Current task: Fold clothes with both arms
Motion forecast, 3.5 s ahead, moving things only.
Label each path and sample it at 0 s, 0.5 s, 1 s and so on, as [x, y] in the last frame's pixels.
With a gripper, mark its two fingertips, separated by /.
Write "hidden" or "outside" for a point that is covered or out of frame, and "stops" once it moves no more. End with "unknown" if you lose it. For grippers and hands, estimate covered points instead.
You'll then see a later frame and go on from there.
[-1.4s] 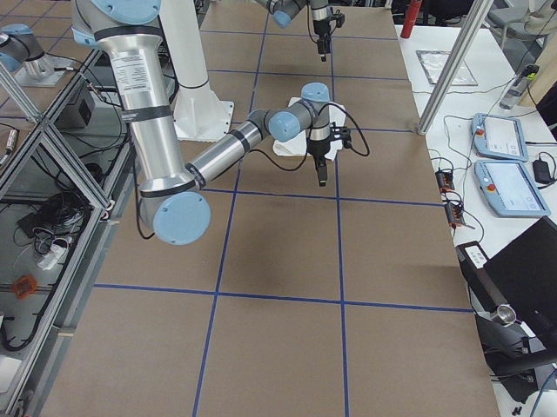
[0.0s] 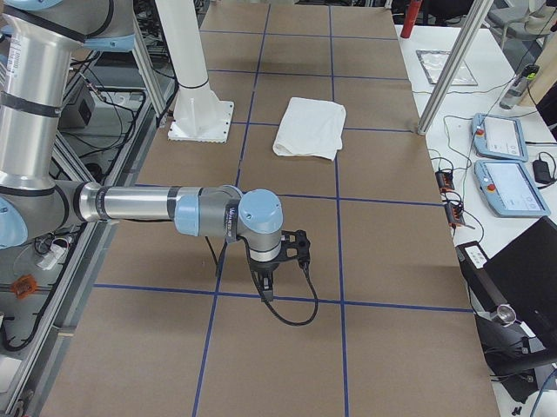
robot's left gripper: outside/[307, 3] outside/[303, 2] outside stops

